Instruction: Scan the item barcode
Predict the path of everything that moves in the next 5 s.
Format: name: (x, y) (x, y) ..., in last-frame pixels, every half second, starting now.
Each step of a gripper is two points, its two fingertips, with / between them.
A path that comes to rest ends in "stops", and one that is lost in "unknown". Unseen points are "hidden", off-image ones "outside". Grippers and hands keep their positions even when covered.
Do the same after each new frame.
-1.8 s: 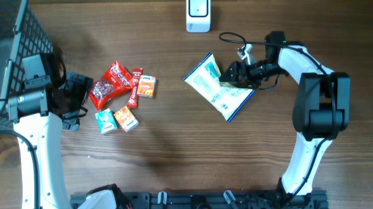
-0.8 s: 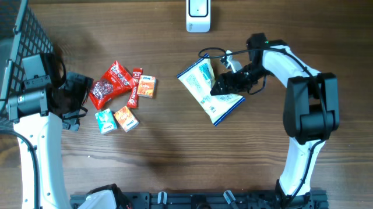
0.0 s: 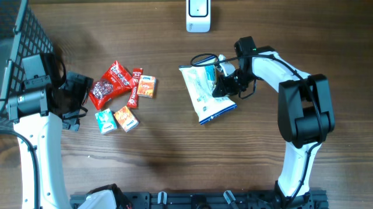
white and yellow snack bag: (207, 89) (208, 69) (209, 48) (219, 32) (221, 28) (220, 27) (224, 24) hidden hidden (207, 6) (232, 3)
robot's right gripper: (214, 96)/(215, 96) (218, 82)/(218, 82) (219, 55)/(219, 55) (230, 38)/(230, 39) (228, 37)/(228, 37) (229, 36)/(229, 36) (229, 30)/(229, 30) (235, 11)/(236, 11) outside (206, 3)/(206, 2) outside

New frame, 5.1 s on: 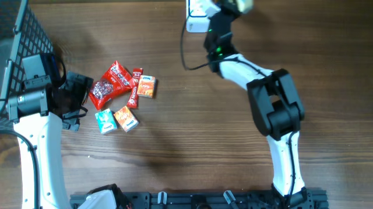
white and yellow snack bag: (238, 3) (305, 17) (317, 30) (328, 42) (339, 54) hidden (339, 54) stops
robot's right gripper: outside (309, 16)/(310, 16) (347, 52)/(348, 52) (320, 49)/(348, 49) (312, 16)/(346, 19) (252, 28)/(269, 29) (190, 51)/(213, 48) (147, 68)/(170, 65) (134, 88)/(150, 85) (140, 86)/(146, 85) (142, 88)/(147, 88)

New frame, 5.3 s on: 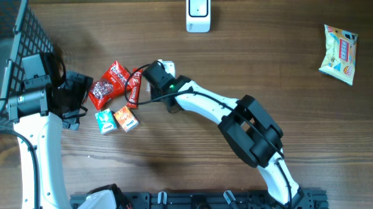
small orange tissue pack: (150, 85) (152, 84) (151, 84) hidden hidden hidden (176, 77) (214, 69) (231, 65) (231, 63) (230, 72)
robot's right gripper: (163, 90)/(169, 90) (158, 74)/(177, 72) (146, 73)/(169, 78) (147, 77)/(167, 84) (149, 81)/(165, 86) (157, 85)/(159, 86) (170, 70)/(173, 71) (218, 70)/(218, 72) (231, 63)/(231, 65) (226, 61)/(226, 62) (230, 79)/(232, 81)

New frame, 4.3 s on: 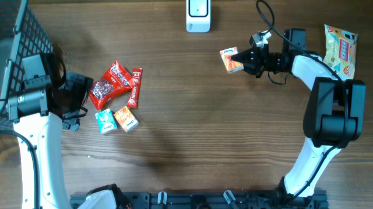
small orange tissue pack: (231, 60) (230, 69) (230, 78) (230, 84) (233, 88) (236, 92) (237, 94) (237, 94) (237, 94) (236, 93) (242, 93)
robot's right gripper: (231, 59)/(231, 61) (225, 70)/(226, 72) (232, 84)/(233, 86) (227, 78)/(238, 82) (232, 86)/(247, 89) (253, 76)/(274, 92) (236, 89)/(252, 106) (236, 97)/(245, 108) (234, 96)/(241, 106) (230, 103)/(232, 106) (235, 98)/(242, 103)

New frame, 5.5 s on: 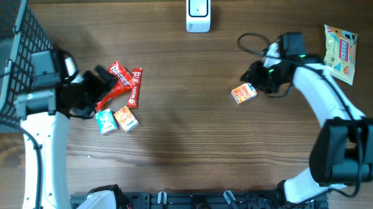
small orange tissue pack: (244, 93) (244, 93) (244, 93) (244, 93) (244, 93) (244, 94) (247, 96) (248, 96) (252, 96) (253, 96) (247, 83)
robot's left gripper: (97, 101)/(117, 79) (168, 94)/(194, 92) (209, 60)/(232, 63) (228, 70)/(249, 70) (239, 84)/(260, 88) (235, 93)/(248, 95) (235, 103)/(250, 105) (229, 92)/(244, 91) (245, 101)/(255, 101) (250, 100)/(250, 100) (243, 87)/(243, 87)
robot's right gripper: (243, 78)/(252, 83) (256, 68)/(268, 74) (255, 72)/(267, 79) (306, 74)/(315, 85) (306, 77)/(315, 88) (306, 78)/(314, 89) (306, 78)/(314, 89) (306, 78)/(314, 89) (307, 83)/(311, 88) (291, 97)/(295, 101) (291, 97)/(295, 101)

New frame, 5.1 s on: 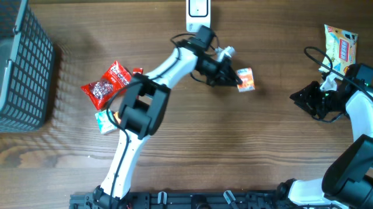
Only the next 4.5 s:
small orange tissue pack: (245, 80) (221, 74) (208, 64) (196, 46) (193, 45) (189, 42) (189, 46) (187, 59) (193, 54) (199, 71)
robot's left gripper: (241, 83)/(241, 83) (216, 76)/(216, 76) (206, 72)/(206, 72) (186, 50)/(186, 50) (188, 53)/(188, 53) (184, 50)/(184, 50) (184, 53)/(184, 53) (179, 66)/(179, 66) (183, 60)/(183, 60) (196, 74)/(196, 74)
robot's right gripper: (291, 97)/(295, 101) (291, 96)/(295, 101) (291, 97)/(295, 101) (291, 97)/(295, 101) (281, 96)/(284, 99) (264, 93)/(268, 96) (262, 90)/(266, 93) (262, 90)/(266, 93) (262, 90)/(266, 93) (260, 87)/(264, 90)

